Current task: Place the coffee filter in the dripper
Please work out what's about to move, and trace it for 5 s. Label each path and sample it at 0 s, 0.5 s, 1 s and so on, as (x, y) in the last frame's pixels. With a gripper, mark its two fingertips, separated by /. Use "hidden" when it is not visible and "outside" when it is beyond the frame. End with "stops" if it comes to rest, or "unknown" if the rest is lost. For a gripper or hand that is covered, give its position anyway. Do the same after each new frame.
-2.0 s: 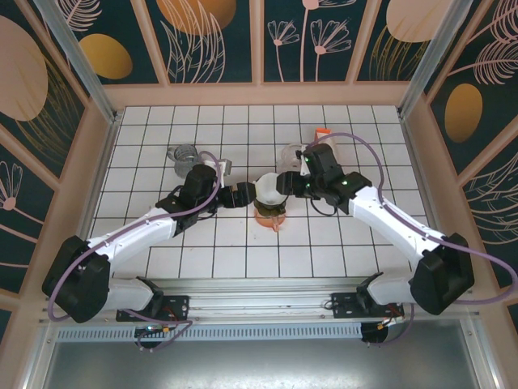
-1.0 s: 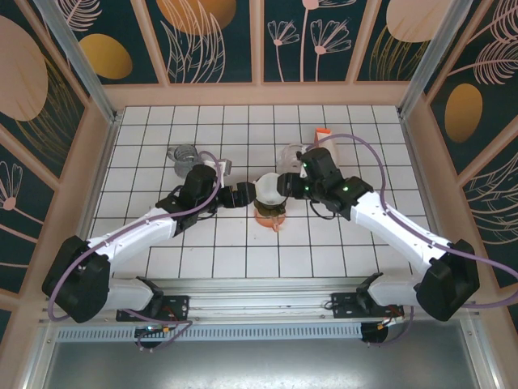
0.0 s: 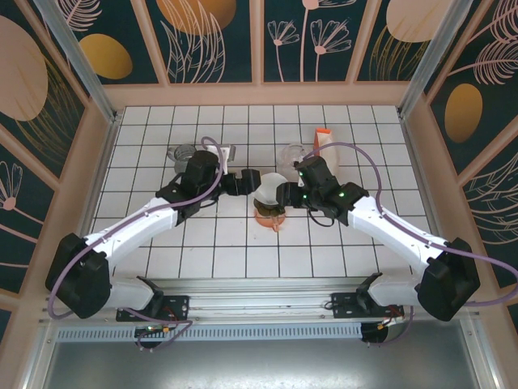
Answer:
robot's right gripper: (280, 194)/(295, 194) (280, 194)/(295, 194) (277, 182)/(294, 182) (274, 187)/(293, 185) (270, 192)/(290, 189) (270, 194)/(289, 191) (270, 197)/(289, 194) (270, 198)/(289, 195) (269, 193)/(288, 190) (271, 182)/(291, 179) (274, 177)/(294, 175)

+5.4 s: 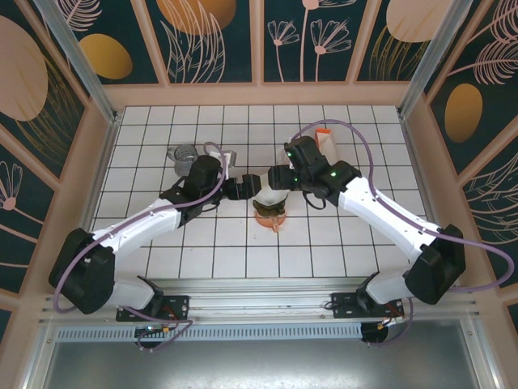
robot's left gripper: (236, 181)/(259, 181) (234, 175)/(256, 175) (215, 168)/(239, 165) (203, 193)/(224, 185) (219, 204)/(239, 196) (230, 204)/(249, 198) (234, 204)/(252, 198) (233, 206)/(251, 200) (236, 204)/(254, 199) (219, 197)/(240, 188) (172, 174)/(189, 159)
robot's right gripper: (274, 177)/(295, 175) (276, 172)/(297, 171) (286, 173)/(306, 173) (295, 181)/(315, 181) (301, 177)/(322, 178) (308, 176)/(328, 178) (309, 176)/(329, 179) (309, 177)/(329, 180) (310, 177)/(329, 179) (310, 175)/(329, 178) (307, 174)/(326, 176)

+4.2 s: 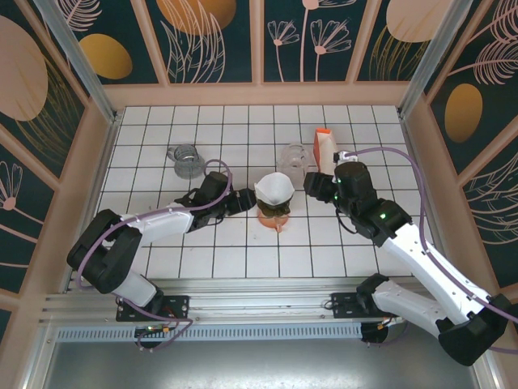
gray glass pitcher: (187, 161) (187, 161) (187, 161) (187, 161) (190, 161) (198, 163) (203, 164) stops
robot's left gripper: (234, 205)/(253, 198) (195, 181)/(215, 169) (158, 163)/(171, 149) (154, 131)/(163, 122) (163, 153)/(171, 145) (172, 170)/(180, 162) (168, 186)/(181, 172) (191, 185)/(208, 176) (194, 173)/(209, 165) (196, 170)/(208, 164) (198, 169)/(205, 167)
robot's right gripper: (310, 177)/(329, 179) (309, 176)/(328, 179) (306, 175)/(324, 178) (311, 174)/(328, 177) (314, 176)/(330, 179) (316, 177)/(333, 180) (317, 180)/(333, 183) stops

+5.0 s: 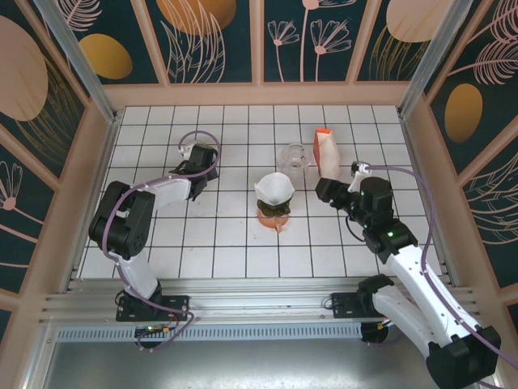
gray glass pitcher: (203, 162) (203, 161) (206, 172) (209, 184) (211, 194) (213, 198) stops
robot's left gripper: (198, 169)/(205, 166) (199, 169)/(203, 167) (198, 175)/(202, 173) (209, 189)/(213, 188) (210, 209)/(215, 209) (210, 210)/(217, 209) (206, 207)/(223, 205) (207, 188)/(235, 183) (203, 174)/(233, 169) (202, 179)/(232, 174) (201, 179)/(232, 174)
robot's right gripper: (320, 180)/(336, 184) (319, 181)/(335, 184) (319, 181)/(335, 184) (319, 181)/(335, 185) (321, 182)/(336, 186) (321, 181)/(337, 185) (322, 181)/(337, 185) (319, 180)/(334, 184) (314, 177)/(326, 183) (308, 178)/(318, 184) (303, 162)/(313, 172)

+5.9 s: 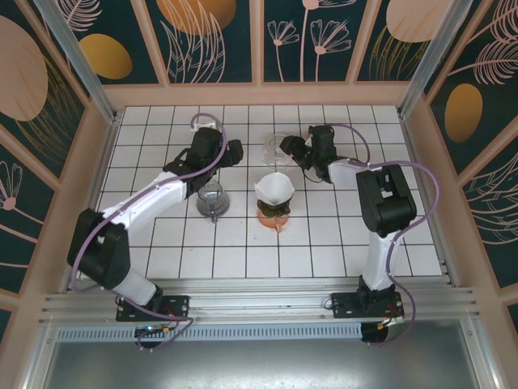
robot's left gripper: (211, 150)/(235, 146) (231, 153)/(249, 153) (232, 151)/(250, 151) (232, 151)/(251, 151) (231, 150)/(251, 150) (236, 145)/(253, 146) (238, 147)/(256, 148) (249, 158)/(264, 159) (256, 153)/(270, 155) (253, 151)/(268, 153) (247, 149)/(262, 151)
robot's right gripper: (282, 145)/(291, 153) (276, 140)/(285, 148) (277, 142)/(286, 151) (279, 134)/(289, 143) (280, 131)/(290, 139) (284, 121)/(295, 129) (286, 128)/(298, 135) (288, 129)/(299, 137) stops

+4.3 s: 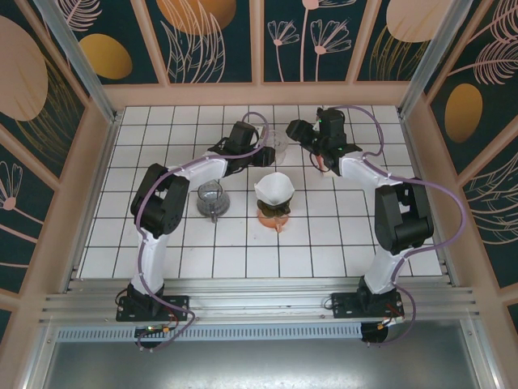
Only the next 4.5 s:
robot's left gripper: (257, 152)/(271, 154) (248, 148)/(264, 150) (242, 149)/(257, 151) (248, 149)/(261, 152) (252, 150)/(263, 154) (253, 148)/(264, 152) (257, 146)/(266, 150) (260, 149)/(266, 152) stops

